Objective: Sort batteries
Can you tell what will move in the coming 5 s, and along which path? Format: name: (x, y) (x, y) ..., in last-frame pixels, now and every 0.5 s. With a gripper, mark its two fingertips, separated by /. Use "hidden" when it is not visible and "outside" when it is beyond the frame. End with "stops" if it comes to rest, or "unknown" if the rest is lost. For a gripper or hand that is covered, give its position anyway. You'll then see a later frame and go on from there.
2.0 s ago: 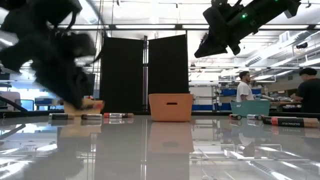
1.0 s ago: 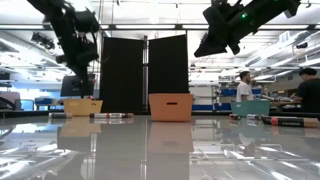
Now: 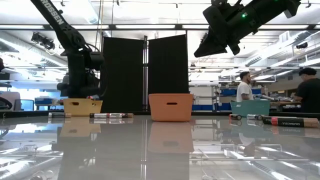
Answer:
silver and black battery: (99, 116) (99, 116) (99, 116) (99, 116) (99, 116) (99, 116) (99, 116) (99, 116) (99, 116) (101, 112) (113, 94)
robot's left gripper: (79, 109)/(80, 110) (78, 109)/(81, 110) (81, 100)/(83, 101) (89, 75)/(90, 75) (100, 64)/(100, 63) (99, 69)/(99, 69) (93, 95)/(92, 95) (97, 106)/(98, 108) (97, 116)/(98, 117) (92, 121)/(92, 122) (112, 94)/(112, 94)
robot's right gripper: (195, 56)/(195, 56) (195, 56)/(195, 56) (195, 56)/(195, 56) (195, 56)/(195, 56) (195, 55)/(195, 55) (178, 58)/(178, 58) (180, 53)/(180, 53) (181, 55)/(181, 55) (183, 58)/(183, 58) (183, 58)/(183, 58) (186, 50)/(186, 50)

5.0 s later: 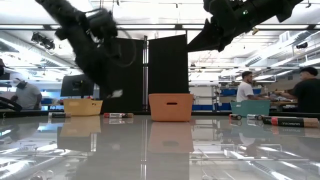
silver and black battery: (113, 94) (136, 97) (160, 100) hidden hidden hidden hidden hidden hidden hidden hidden
robot's left gripper: (112, 94)/(112, 94) (159, 79)/(159, 79) (166, 103)/(165, 103) (166, 110)/(165, 110) (169, 110)/(168, 110) (171, 85)/(171, 85) (140, 65)/(139, 65) (134, 62)/(134, 62) stops
robot's right gripper: (186, 50)/(186, 50) (207, 48)/(207, 48) (209, 52)/(209, 52) (209, 52)/(209, 52) (209, 53)/(209, 53) (219, 57)/(220, 58) (253, 76)/(253, 77) (306, 103)/(305, 103) (318, 110)/(317, 109) (317, 122)/(317, 120) (319, 132)/(319, 131)

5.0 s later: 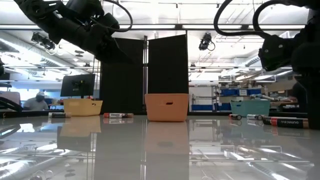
copper and black battery: (298, 123) (296, 107) (277, 95) (247, 87) (230, 83) (234, 86) (238, 87) hidden hidden hidden hidden
robot's left gripper: (134, 63)/(134, 63) (135, 60)/(135, 60) (137, 57)/(137, 57) (137, 56)/(137, 56) (137, 56)/(137, 55) (138, 54)/(138, 53) (138, 54)/(138, 54) (138, 54)/(138, 54) (138, 54)/(138, 54) (135, 60)/(135, 59) (135, 59)/(135, 58)
robot's right gripper: (319, 132)/(319, 131) outside (266, 76)/(267, 76) (231, 83)/(232, 82) (229, 85)/(230, 85) (233, 87)/(234, 87) (236, 88)/(238, 88) (241, 92)/(243, 92) (245, 109)/(247, 108) (243, 109)/(247, 109) (231, 97)/(231, 97)

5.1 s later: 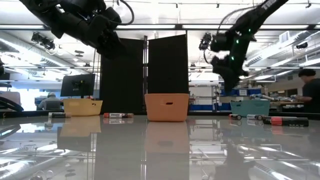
robot's left gripper: (135, 57)/(135, 57) (131, 57)/(131, 57) (119, 55)/(119, 55) (111, 65)/(111, 64) (102, 72)/(102, 71) (82, 82)/(81, 82) (91, 81)/(90, 79) (98, 97)/(98, 96) (106, 107)/(106, 108) (108, 115)/(108, 117) (107, 117)/(107, 118)
robot's right gripper: (225, 93)/(225, 93) (199, 72)/(200, 72) (191, 65)/(191, 66) (174, 61)/(174, 61) stops

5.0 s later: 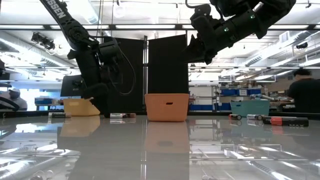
red and black battery: (112, 115) (110, 106) (106, 80) (89, 84) hidden hidden hidden hidden hidden hidden hidden
robot's left gripper: (107, 117)/(107, 118) (104, 106)/(104, 107) (102, 81)/(102, 81) (88, 85)/(90, 85) (81, 99)/(83, 100) (80, 107)/(82, 108) (79, 107)/(81, 108) (78, 107)/(81, 108) (82, 99)/(85, 100) (95, 68)/(97, 68) (109, 58)/(110, 57)
robot's right gripper: (174, 62)/(174, 62) (174, 61)/(174, 62) (174, 61)/(174, 61) (174, 61)/(174, 61) (174, 61)/(174, 61) (174, 61)/(174, 61) (174, 61)/(174, 61) (174, 61)/(174, 61) (174, 61)/(174, 61) (172, 59)/(172, 59) (160, 70)/(160, 70)

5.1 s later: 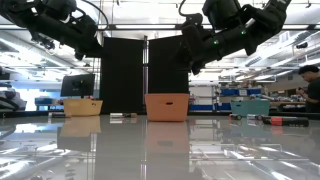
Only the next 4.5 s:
robot's left gripper: (110, 57)/(111, 56) (113, 52)/(113, 51) (110, 50)/(110, 49) (107, 55)/(107, 54) (97, 68)/(97, 67) (97, 80)/(97, 78) (103, 93)/(103, 92) (108, 104)/(110, 105) (110, 115)/(112, 117) (112, 118)/(113, 119)

